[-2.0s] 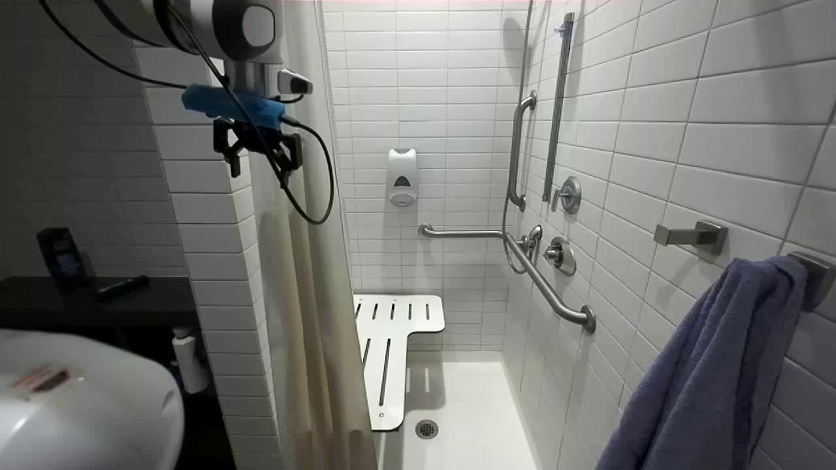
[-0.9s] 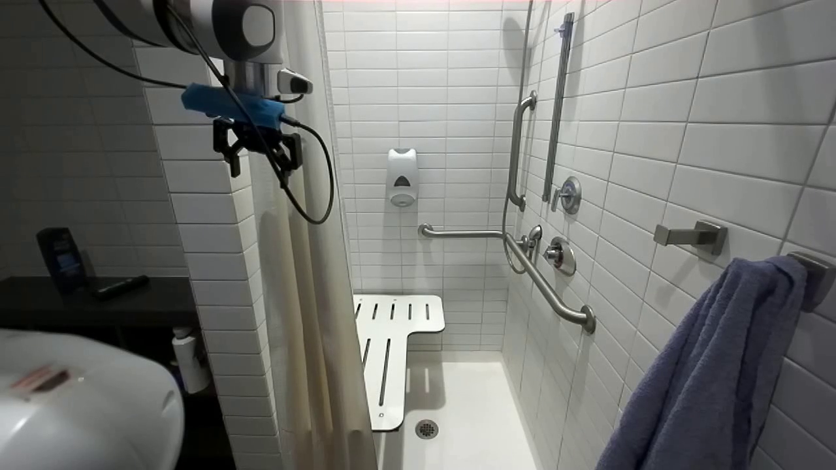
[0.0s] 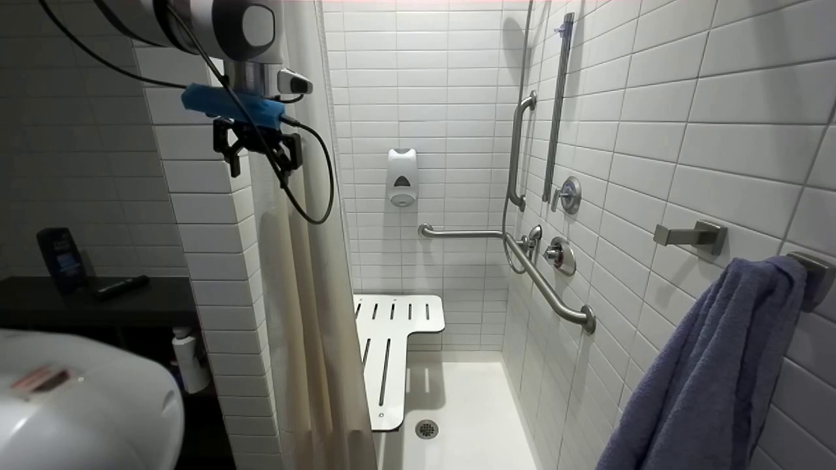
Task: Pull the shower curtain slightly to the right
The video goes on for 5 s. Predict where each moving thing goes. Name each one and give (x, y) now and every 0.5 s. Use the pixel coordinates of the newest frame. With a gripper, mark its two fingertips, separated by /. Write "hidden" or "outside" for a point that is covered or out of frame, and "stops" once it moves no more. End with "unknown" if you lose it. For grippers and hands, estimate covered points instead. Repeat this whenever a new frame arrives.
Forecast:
gripper: (284, 188)/(239, 179) (284, 188)/(239, 179) (284, 188)/(239, 179) (284, 188)/(239, 179) (284, 188)/(239, 179) (285, 187)/(240, 178) (303, 171)/(260, 166) (306, 162)/(264, 160) (304, 158)/(262, 157) stops

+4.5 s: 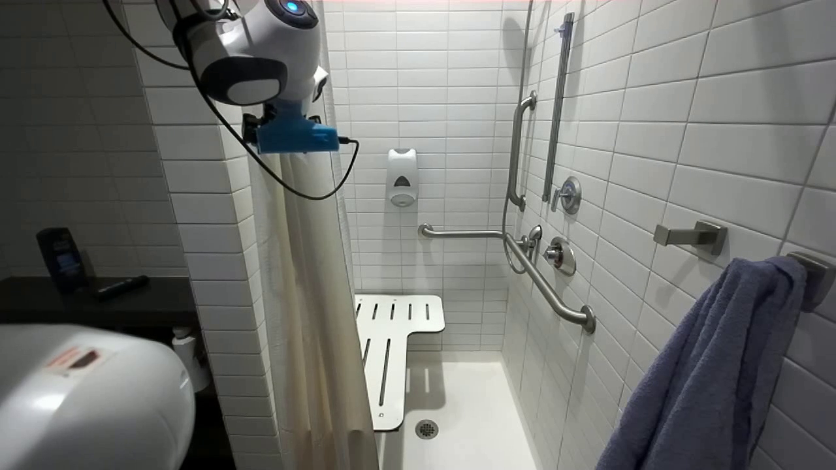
white shower curtain: (311, 240) (310, 240) (310, 240) (310, 240) (310, 240) (310, 240) (315, 240) (325, 238) (364, 235) (395, 235) (368, 235)
gripper: (302, 151)/(261, 153) (303, 152)/(263, 154) (294, 159)/(274, 160) (287, 160)/(286, 160) (302, 159)/(301, 159) (311, 157)/(310, 157) (321, 155)/(319, 155) (329, 153)/(328, 153) (410, 132)/(409, 131) (430, 124)/(418, 119) (428, 127)/(395, 114)

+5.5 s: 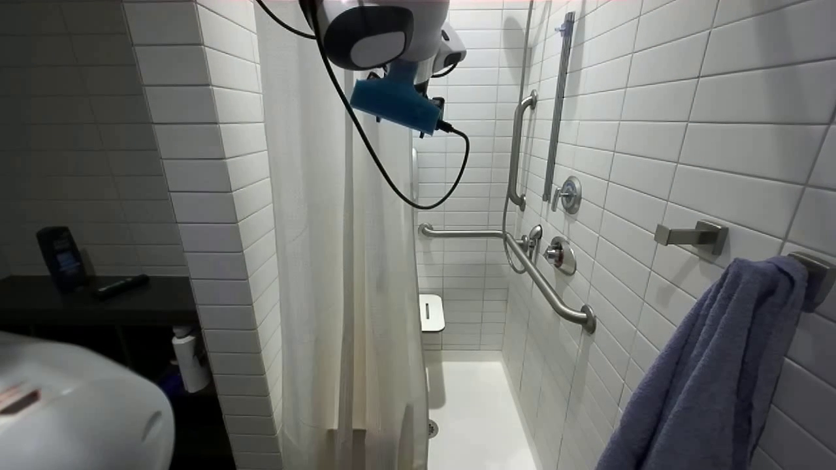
gripper: (420, 135)/(381, 122) (406, 139)/(365, 124) (397, 137)/(355, 119) (401, 138)/(359, 120) (401, 139)/(359, 121) (401, 139)/(359, 121) (401, 140)/(358, 122) (390, 145)/(347, 128) (385, 146)/(342, 130) (391, 143)/(349, 133) (399, 140)/(358, 134)

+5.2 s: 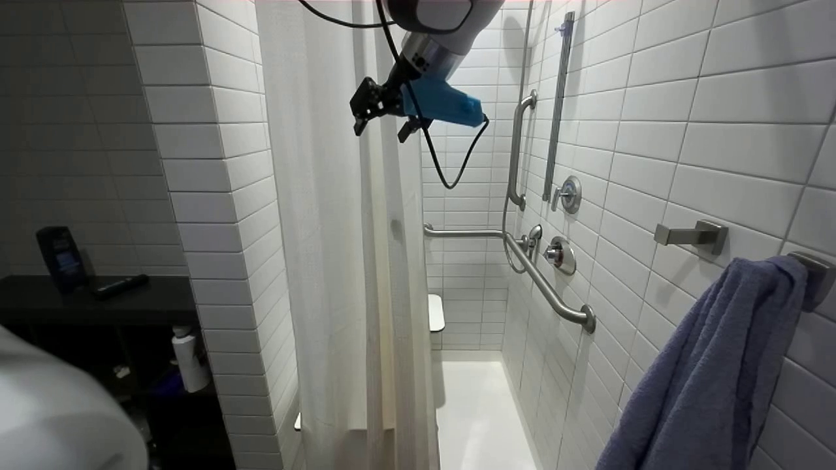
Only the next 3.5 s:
gripper: (397, 141)/(357, 135) (397, 136)/(358, 132) (397, 136)/(358, 132) (400, 126)/(365, 131) (396, 118)/(369, 136) (391, 118)/(362, 133) stops

